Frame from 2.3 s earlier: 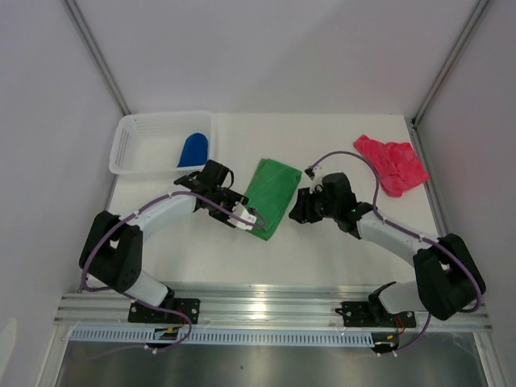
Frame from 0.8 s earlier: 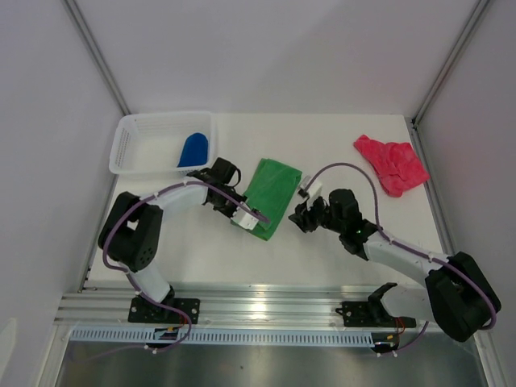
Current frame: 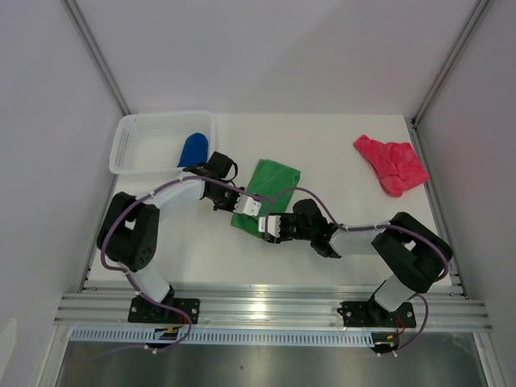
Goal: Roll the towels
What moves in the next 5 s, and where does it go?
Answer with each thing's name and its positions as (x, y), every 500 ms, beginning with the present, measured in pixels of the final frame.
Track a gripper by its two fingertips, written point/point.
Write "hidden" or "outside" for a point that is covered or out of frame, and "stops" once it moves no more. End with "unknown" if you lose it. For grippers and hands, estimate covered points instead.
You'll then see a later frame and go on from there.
green towel: (266, 198) (266, 198) (266, 199) (264, 204) (263, 209) (261, 220) (262, 226) (261, 230) stops
robot's left gripper: (237, 208)/(237, 208) (236, 209)/(236, 209) (236, 209)/(236, 209) (236, 206)/(236, 206) (235, 216)/(235, 216) (235, 240)/(235, 240) (241, 246)/(241, 246) (238, 257)/(236, 263) (245, 234)/(246, 237) (244, 247)/(245, 250) (247, 228)/(249, 232)
robot's right gripper: (266, 230)/(267, 220) (264, 231)/(264, 222) (264, 228)/(264, 226) (266, 217)/(266, 217) (270, 227)/(270, 227) (272, 248)/(272, 248) (278, 256)/(278, 254) (291, 258)/(289, 248) (273, 244)/(273, 244) (276, 226)/(282, 219) (282, 190)/(287, 189)

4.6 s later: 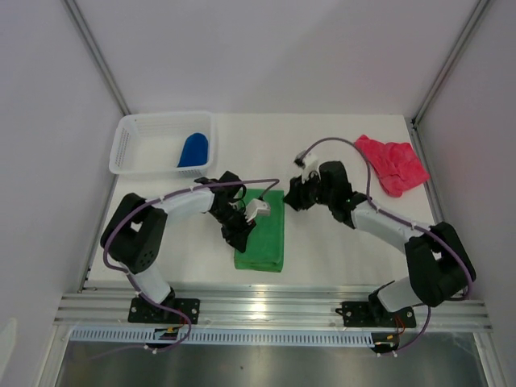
green towel: (260, 231) (260, 231) (260, 231) (260, 231) (260, 231) (260, 230) (260, 230) (261, 230) (261, 231) (261, 228) (269, 203)
robot's left gripper: (244, 248)/(245, 251) (245, 208)/(248, 212) (238, 197)/(244, 201) (243, 193)/(248, 195) (247, 197)/(247, 197) (242, 199)/(242, 199) (238, 200)/(238, 200) (238, 200)/(238, 200) (236, 200)/(238, 201) (231, 197)/(236, 199) (224, 188)/(229, 191)
robot's right gripper: (283, 200)/(290, 196) (281, 190)/(286, 190) (276, 196)/(281, 195) (278, 202)/(283, 202) (285, 202)/(285, 202) (288, 203)/(295, 204) (284, 255)/(291, 256) (287, 260)/(287, 260) (287, 259)/(294, 260) (287, 260)/(287, 260) (304, 185)/(309, 185)

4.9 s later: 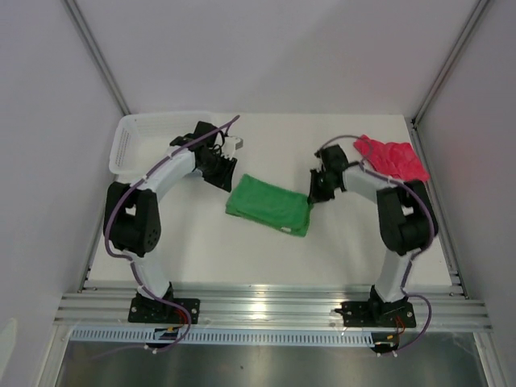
green towel: (269, 205) (268, 190) (268, 190) (272, 199) (277, 214) (281, 226) (281, 226) (280, 226) (279, 227) stops
robot's left gripper: (225, 188)/(230, 191) (212, 193)/(218, 195) (201, 186)/(207, 188) (200, 187)/(206, 189) (225, 215)/(226, 223) (252, 250)/(245, 263) (256, 250)/(250, 262) (257, 253)/(257, 253) stops
robot's right gripper: (308, 203)/(309, 203) (294, 154)/(303, 153) (228, 210)/(236, 203) (239, 216)/(241, 214) (287, 265)/(289, 255) (300, 244)/(314, 222) (301, 243)/(315, 222) (298, 250)/(308, 229) (298, 261)/(302, 239) (289, 266)/(290, 245) (288, 273)/(287, 251)

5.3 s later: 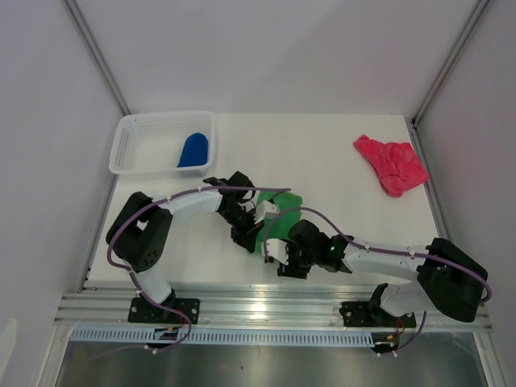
green towel: (277, 228) (274, 230) (272, 233) (271, 231) (269, 229) (268, 227) (268, 227) (268, 227) (268, 226) (269, 224) (263, 233)
robot's left gripper: (254, 251)/(254, 251) (250, 257)/(250, 257) (248, 252)/(250, 257) (254, 247)/(254, 247) (249, 243)/(249, 243) (248, 241)/(249, 242) (245, 222)/(250, 229) (252, 243)/(248, 260) (253, 241)/(248, 258) (253, 245)/(253, 245) (246, 249)/(246, 249)
robot's right gripper: (287, 273)/(287, 257) (286, 261)/(286, 261) (287, 252)/(288, 251) (287, 248)/(288, 244) (294, 230)/(298, 221) (275, 242)/(275, 242) (274, 242)/(274, 242) (275, 240)/(275, 240) (275, 240)/(275, 240) (282, 230)/(285, 228) (294, 239)/(298, 229)

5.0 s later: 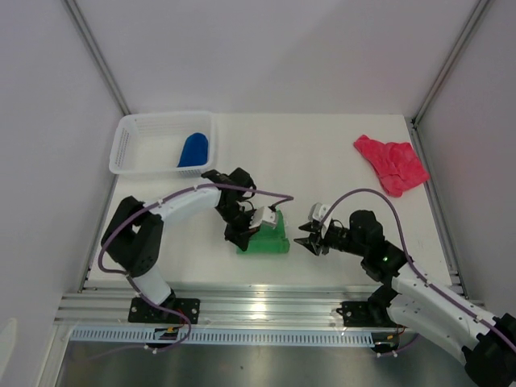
green towel: (263, 233) (259, 235) (259, 234) (260, 234) (261, 235) (262, 241) (264, 247) (264, 245) (264, 244) (264, 243) (259, 247)
robot's left gripper: (246, 249)/(246, 249) (243, 248)/(243, 248) (244, 247)/(245, 247) (244, 245)/(245, 246) (244, 239)/(245, 246) (241, 252)/(241, 254) (244, 226)/(247, 238) (251, 244)/(248, 262) (252, 243)/(247, 261) (251, 247)/(249, 255) (245, 252)/(245, 256)
robot's right gripper: (294, 239)/(297, 229) (280, 250)/(283, 233) (273, 246)/(274, 230) (271, 249)/(273, 237) (273, 244)/(273, 244) (272, 259)/(272, 259) (278, 254)/(278, 254) (277, 250)/(277, 250) (276, 247)/(279, 246) (292, 228)/(298, 224) (295, 244)/(299, 232)

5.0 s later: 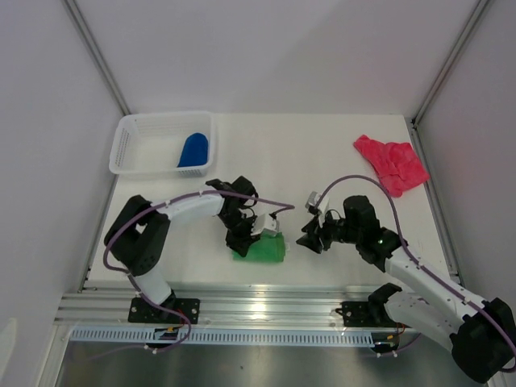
green towel: (259, 247) (256, 248) (255, 248) (255, 248) (256, 246) (258, 244) (261, 242) (264, 243) (259, 229) (243, 199) (186, 131)
robot's left gripper: (246, 252)/(245, 256) (243, 253)/(242, 256) (243, 253)/(242, 257) (239, 243)/(238, 252) (238, 216)/(239, 233) (256, 231)/(250, 254) (258, 230)/(253, 252) (262, 233)/(258, 251) (261, 237)/(260, 246) (245, 201)/(248, 208) (180, 132)/(188, 135)
robot's right gripper: (296, 241)/(301, 231) (277, 259)/(277, 242) (271, 256)/(271, 246) (274, 250)/(274, 250) (273, 244)/(273, 244) (273, 242)/(273, 242) (273, 235)/(277, 234) (296, 215)/(303, 212) (300, 216)/(307, 213) (305, 216)/(313, 213) (308, 217)/(316, 214)

